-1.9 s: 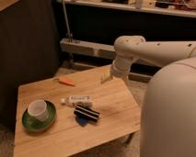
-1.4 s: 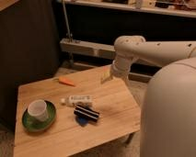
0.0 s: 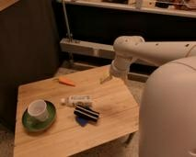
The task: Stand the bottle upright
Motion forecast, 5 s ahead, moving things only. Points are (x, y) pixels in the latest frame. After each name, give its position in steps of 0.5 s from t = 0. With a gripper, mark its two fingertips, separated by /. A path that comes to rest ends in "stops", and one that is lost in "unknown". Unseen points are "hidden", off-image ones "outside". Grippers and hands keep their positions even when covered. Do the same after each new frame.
robot's right gripper: (102, 83)/(123, 83) (88, 88)/(105, 81) (67, 101)/(81, 86) (62, 102)/(76, 86) (66, 99)/(73, 80) (68, 98)/(68, 78) (69, 101)/(73, 83) (74, 105)/(78, 87) (75, 102)/(78, 84) (73, 102)/(75, 83) (70, 101)/(71, 84)

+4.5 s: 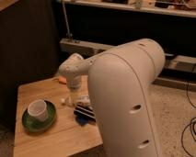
black eraser with white stripes: (87, 113) (87, 114) (87, 114) hidden hidden hidden hidden hidden (91, 116) stops
robot's right gripper: (73, 102)/(75, 83) (70, 101)/(71, 84) (69, 104)/(70, 87) (67, 107)/(69, 90) (67, 109)/(69, 92) (72, 110)/(74, 93) (75, 109)/(77, 92) (74, 108)/(76, 90) (77, 109)/(80, 90) (80, 105)/(83, 83) (82, 101)/(85, 79)

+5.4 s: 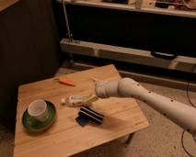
robot's right gripper: (82, 100)/(87, 79) (81, 100)/(86, 80) (79, 97)/(86, 79) (83, 99)/(90, 81) (85, 101)/(89, 83) (85, 102)/(88, 84) (82, 102)/(83, 85) (78, 103)/(77, 86) (75, 104)/(74, 87) (69, 107)/(68, 90) (65, 107)/(64, 91)

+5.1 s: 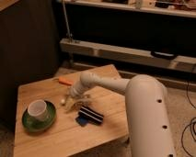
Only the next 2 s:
robot's right gripper: (64, 107)/(64, 91) (62, 109)/(61, 92) (61, 110)/(60, 93) (61, 108)/(60, 96) (62, 108)/(62, 97)

